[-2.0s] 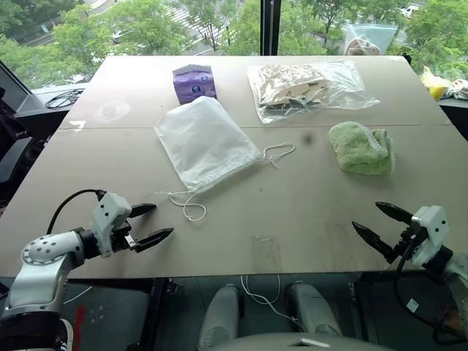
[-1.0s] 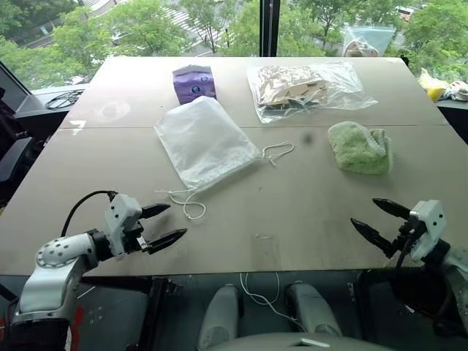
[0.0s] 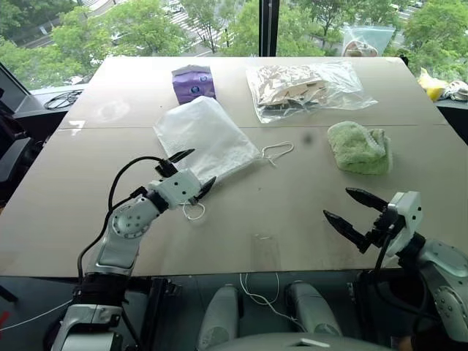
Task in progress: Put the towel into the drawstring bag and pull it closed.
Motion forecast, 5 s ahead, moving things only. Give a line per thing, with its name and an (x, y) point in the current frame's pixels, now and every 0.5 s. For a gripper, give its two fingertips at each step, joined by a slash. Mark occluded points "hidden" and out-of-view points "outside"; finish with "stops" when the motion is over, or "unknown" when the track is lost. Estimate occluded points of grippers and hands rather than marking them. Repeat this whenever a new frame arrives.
white drawstring bag: (205, 143) (206, 140) (206, 140) (206, 137) (205, 136) (203, 130) (209, 121) (221, 115) (229, 112) (227, 114) (226, 117)
green towel: (361, 149) (361, 149) (361, 149) (361, 149) (361, 149) (361, 149) (361, 149) (361, 149) (359, 149) (348, 149) (336, 149)
left gripper: (195, 149)/(216, 177) (193, 152)/(215, 178) (200, 152)/(219, 179) (199, 148)/(219, 174) (194, 144)/(216, 170) (205, 151)/(208, 155) (202, 129)/(205, 133) (210, 112)/(213, 116) (214, 102)/(217, 106) (215, 108)/(218, 112) (216, 115)/(218, 118)
right gripper: (345, 189)/(323, 210) (345, 185)/(322, 207) (345, 184)/(322, 206) (346, 184)/(323, 205) (347, 184)/(324, 204) (347, 179)/(323, 200) (347, 174)/(323, 194) (364, 148)/(344, 154) (382, 138)/(361, 138) (363, 142)/(349, 145) (344, 147)/(336, 151)

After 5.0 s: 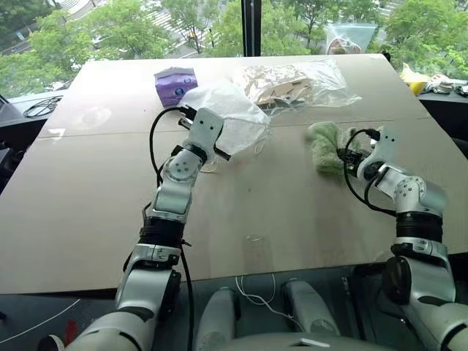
white drawstring bag: (226, 117) (241, 116) (222, 97) (242, 121) (255, 111) (254, 118) (247, 132) (250, 131) (250, 126) stops
green towel: (336, 149) (278, 152) (282, 135) (262, 165) (257, 152) (264, 140) (259, 142) (258, 139) (255, 135) stops
left gripper: (216, 115)/(218, 118) (232, 113)/(235, 115) (250, 119)/(252, 121) (257, 126)/(258, 128) (275, 136)/(276, 138) (280, 134)/(281, 136) (282, 130)/(283, 132) (277, 126)/(279, 128) (266, 117)/(267, 120) (263, 115)/(265, 117) (260, 116)/(263, 118)
right gripper: (344, 147)/(336, 151) (288, 147)/(282, 151) (292, 132)/(287, 135) (268, 159)/(263, 162) (256, 148)/(252, 150) (270, 140)/(265, 144) (266, 142)/(261, 146) (272, 129)/(263, 137) (276, 136)/(263, 142) (287, 156)/(271, 161) (305, 141)/(298, 146)

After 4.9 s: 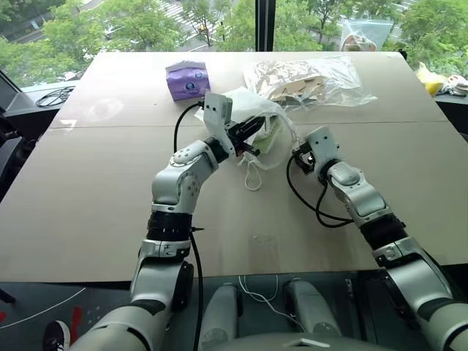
white drawstring bag: (249, 124) (246, 124) (242, 128) (242, 129) (242, 128) (245, 126) (250, 116) (250, 112) (249, 112) (251, 118) (268, 128)
green towel: (256, 132) (253, 133) (248, 136) (248, 137) (248, 136) (250, 133) (252, 123) (250, 119) (249, 118) (255, 126) (274, 133)
left gripper: (264, 116)/(265, 118) (246, 115)/(254, 117) (221, 135)/(229, 138) (222, 173)/(230, 183) (236, 163)/(245, 174) (244, 160)/(252, 167) (226, 135)/(230, 138) (189, 114)/(192, 116) (147, 117)/(150, 119) (100, 139)/(104, 140) (75, 150)/(81, 150)
right gripper: (303, 143)/(295, 148) (315, 136)/(310, 139) (322, 132)/(319, 134) (322, 130)/(319, 133) (328, 128)/(325, 131) (337, 125)/(334, 128) (363, 117)/(360, 118) (380, 109)/(377, 110) (399, 108)/(396, 110) (428, 128)/(424, 130) (436, 150)/(426, 153)

